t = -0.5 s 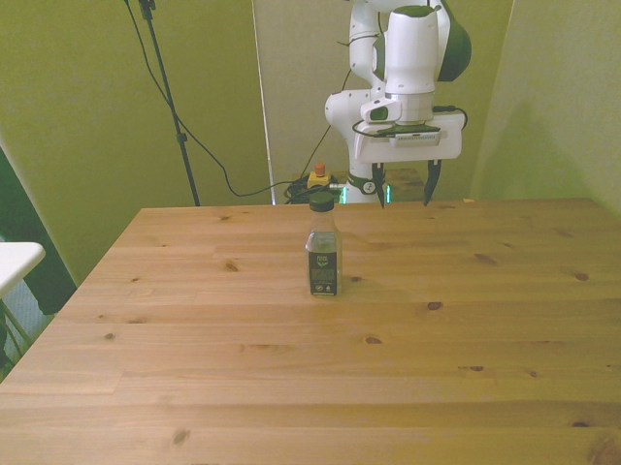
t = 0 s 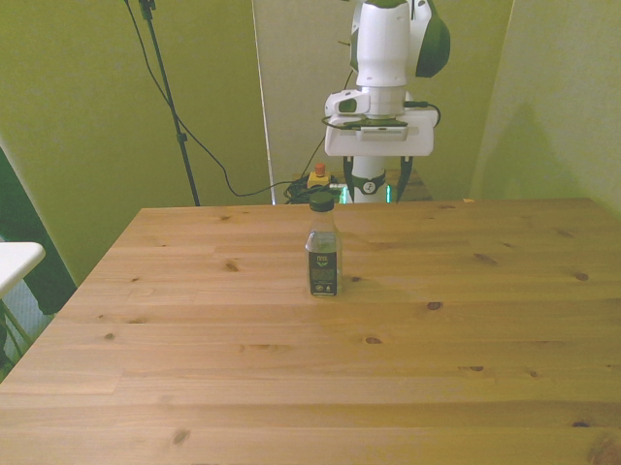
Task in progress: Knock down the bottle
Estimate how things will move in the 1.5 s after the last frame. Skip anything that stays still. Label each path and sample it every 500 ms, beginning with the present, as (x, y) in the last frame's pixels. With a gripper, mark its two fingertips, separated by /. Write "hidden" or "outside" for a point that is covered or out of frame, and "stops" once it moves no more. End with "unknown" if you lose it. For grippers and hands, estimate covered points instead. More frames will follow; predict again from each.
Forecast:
gripper: (356, 196)/(395, 196) (330, 183)/(359, 184) (324, 191)/(338, 192) (325, 199)/(325, 199)

